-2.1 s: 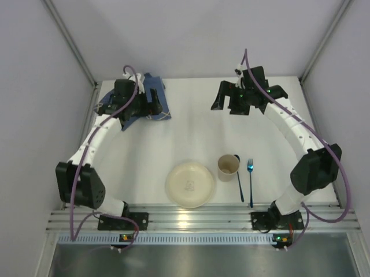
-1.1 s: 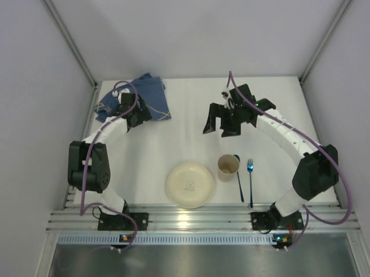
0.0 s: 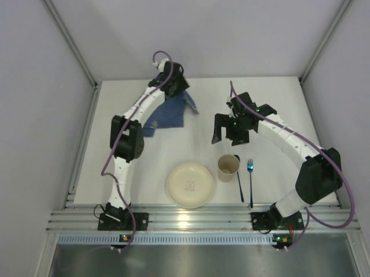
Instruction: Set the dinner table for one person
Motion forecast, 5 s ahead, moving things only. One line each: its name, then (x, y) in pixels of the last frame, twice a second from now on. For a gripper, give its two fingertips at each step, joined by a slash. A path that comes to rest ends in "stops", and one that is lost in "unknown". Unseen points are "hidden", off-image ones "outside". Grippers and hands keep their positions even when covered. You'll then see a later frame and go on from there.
blue cloth placemat: (169, 111) (189, 109) (191, 109) (191, 109) (192, 109) (194, 110) (195, 111) (197, 110) (201, 108) (203, 112) (203, 113)
robot's left gripper: (178, 91)/(187, 86) (185, 105)/(201, 98) (158, 115)/(175, 108) (149, 124)/(165, 115) (150, 125)/(164, 117) (156, 106)/(165, 98) (173, 100)/(173, 100) (163, 101)/(163, 101) (142, 105)/(142, 105) (139, 111)/(154, 105) (165, 133)/(180, 127)
robot's right gripper: (213, 142)/(232, 144) (211, 141)/(229, 142) (210, 125)/(227, 129) (209, 129)/(219, 132) (212, 133)/(213, 133) (216, 137)/(216, 137) (219, 137)/(219, 137) (228, 135)/(228, 136) (254, 135)/(254, 135) (259, 135)/(259, 135) (253, 135)/(253, 135)

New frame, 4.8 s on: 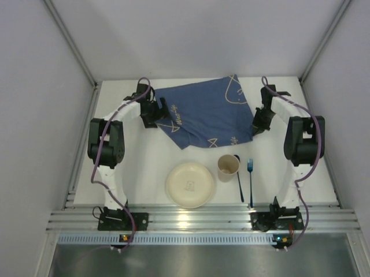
blue cloth placemat: (202, 113) (203, 113) (205, 114) (194, 117) (195, 119) stops
beige cup: (228, 167) (228, 167) (228, 167) (228, 167) (228, 167) (228, 167) (228, 167) (228, 167) (228, 154) (224, 104) (234, 92)
robot's left gripper: (158, 126)/(172, 119) (175, 141)/(184, 137) (176, 140)/(176, 140) (141, 145)/(141, 145) (140, 144)/(140, 144) (138, 145)/(140, 145) (129, 143)/(140, 139) (129, 142)/(140, 138) (128, 143)/(139, 138) (126, 144)/(137, 139) (134, 152)/(146, 147)
robot's right gripper: (253, 135)/(253, 135) (252, 139)/(252, 139) (253, 141)/(253, 141) (250, 140)/(251, 140) (250, 151)/(250, 151) (250, 151)/(252, 151) (250, 126)/(267, 132) (237, 150)/(253, 153) (236, 167)/(238, 167) (229, 106)/(230, 106) (244, 94)/(245, 94)

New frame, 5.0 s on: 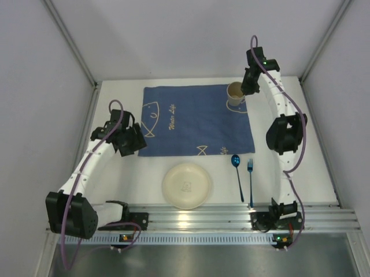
cream plate: (187, 185) (187, 185) (187, 185) (188, 182) (195, 167) (203, 134) (194, 117) (191, 111) stops
blue metallic fork: (251, 182) (251, 182) (251, 182) (251, 182) (251, 182) (251, 182) (251, 182) (251, 182) (251, 182) (251, 183) (250, 169)
robot's left gripper: (134, 152)/(146, 147) (140, 160)/(152, 155) (146, 164)/(158, 160) (160, 172)/(170, 170) (174, 172)/(174, 172) (182, 136)/(182, 136) (175, 122)/(175, 122) (168, 118)/(177, 114) (162, 118)/(174, 113) (160, 117)/(172, 113) (159, 117)/(171, 113)
robot's right gripper: (245, 94)/(245, 94) (241, 91)/(245, 93) (231, 82)/(247, 90) (241, 71)/(258, 81) (248, 115)/(267, 123) (251, 127)/(271, 134) (245, 147)/(265, 152) (237, 164)/(255, 166) (247, 172)/(252, 173) (249, 178)/(253, 179) (252, 178)/(253, 178)

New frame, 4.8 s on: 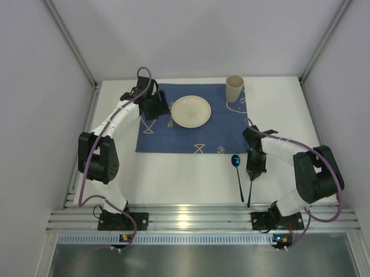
blue metallic fork: (251, 183) (248, 148) (244, 135) (240, 130) (232, 129) (205, 122) (165, 110) (160, 116) (162, 120) stops
robot's left gripper: (158, 117)/(170, 113) (181, 120)/(191, 118) (223, 129)/(230, 131) (234, 137)/(241, 138) (241, 137)/(241, 137) (207, 131)/(207, 131) (167, 118)/(167, 118) (160, 123)/(160, 123) (154, 122)/(158, 122) (154, 120)/(157, 119) (155, 116)/(158, 115)
robot's right gripper: (252, 179)/(252, 179) (250, 146)/(250, 146) (248, 126)/(248, 126) (242, 124)/(242, 124) (241, 123)/(241, 123) (234, 117)/(254, 122) (236, 137)/(256, 142) (236, 143)/(256, 147) (237, 143)/(257, 147) (238, 173)/(257, 177) (238, 173)/(244, 173)

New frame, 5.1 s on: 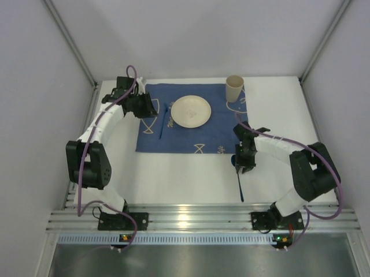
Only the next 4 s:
blue metallic spoon: (238, 177) (238, 177) (233, 157) (222, 123) (231, 114) (227, 118) stops
robot's left gripper: (154, 116)/(157, 115) (152, 119)/(155, 118) (153, 119)/(155, 118) (152, 125)/(155, 124) (148, 130)/(153, 129) (144, 133)/(156, 129) (144, 133)/(157, 129) (140, 120)/(158, 115) (148, 126)/(167, 125)
robot's right gripper: (238, 171)/(242, 172) (238, 171)/(238, 171) (236, 160)/(236, 160) (220, 115)/(220, 115) (232, 109)/(232, 109) (226, 110)/(229, 110) (223, 114)/(236, 114) (229, 123)/(252, 122) (239, 143)/(261, 144)

